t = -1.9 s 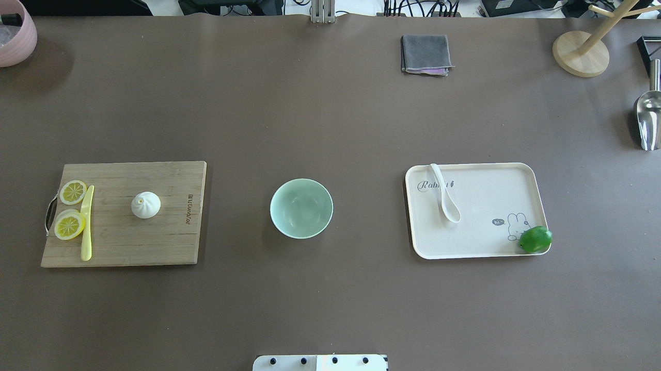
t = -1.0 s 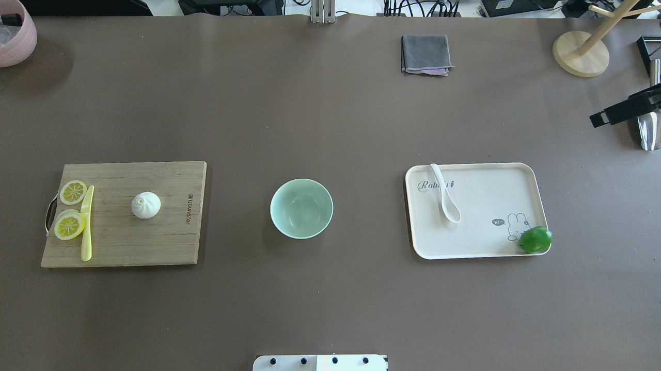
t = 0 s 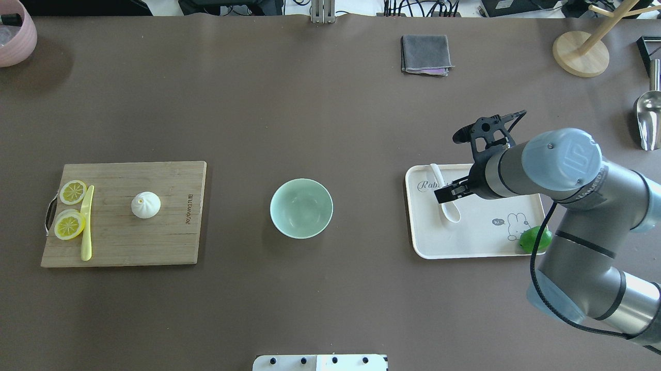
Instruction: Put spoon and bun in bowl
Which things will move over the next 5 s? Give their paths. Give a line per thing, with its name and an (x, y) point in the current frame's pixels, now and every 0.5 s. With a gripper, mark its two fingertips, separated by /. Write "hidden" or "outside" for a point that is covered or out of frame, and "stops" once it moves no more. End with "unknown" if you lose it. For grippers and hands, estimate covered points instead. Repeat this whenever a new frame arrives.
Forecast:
white ceramic spoon: (446, 196) (446, 196) (446, 196) (441, 196) (380, 188) hidden (310, 200) stops
robot's left gripper: outside outside outside outside outside outside outside outside outside/(25, 158) (88, 174)/(121, 183) (145, 189)/(175, 198)
robot's right gripper: (435, 197)/(471, 183) (417, 197)/(448, 185) (424, 194)/(443, 186) (429, 187)/(437, 185) (389, 170)/(392, 170) (330, 180)/(333, 181) (314, 189)/(321, 192) (300, 165)/(338, 176) (363, 109)/(406, 110) (478, 82)/(517, 72) (554, 82)/(591, 71)

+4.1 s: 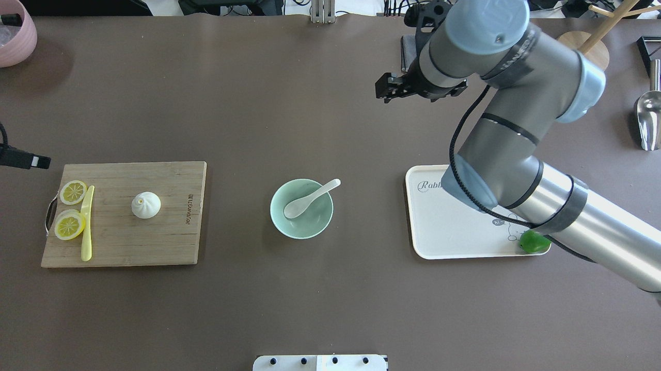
white steamed bun: (146, 205) (146, 205) (146, 205) (146, 205) (146, 205) (146, 205) (146, 205) (165, 202) (211, 194) (258, 191) (290, 204)
robot's left gripper: (17, 154)/(48, 164) (108, 179)/(141, 188) (148, 190)/(176, 199) (145, 184)/(168, 193) (130, 174)/(154, 184) (132, 181)/(156, 191) (136, 191)/(159, 202) (140, 197)/(154, 203) (178, 183)/(184, 186) (262, 185)/(266, 186) (281, 191)/(301, 193)
robot's right gripper: (388, 99)/(430, 98) (505, 81)/(542, 70) (559, 82)/(595, 71) (563, 81)/(600, 71) (565, 83)/(602, 73) (567, 84)/(604, 75) (567, 85)/(604, 75) (567, 86)/(604, 76) (578, 98)/(615, 89) (615, 112)/(654, 106) (622, 113)/outside

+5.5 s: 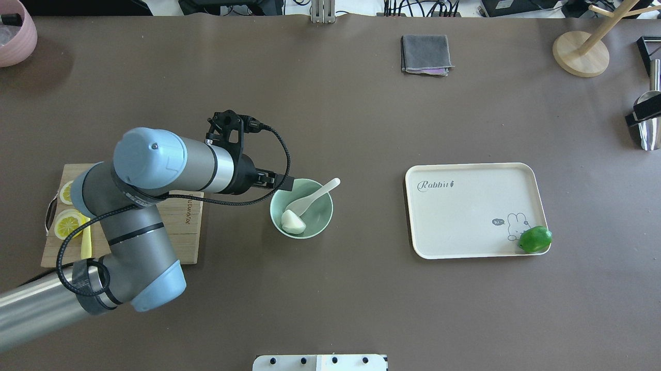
robot's left gripper: (255, 176)/(290, 183) (151, 123)/(185, 138) outside/(14, 105) outside outside outside outside stops
robot's right gripper: (629, 121)/outside (653, 155)/outside outside outside outside outside outside stops

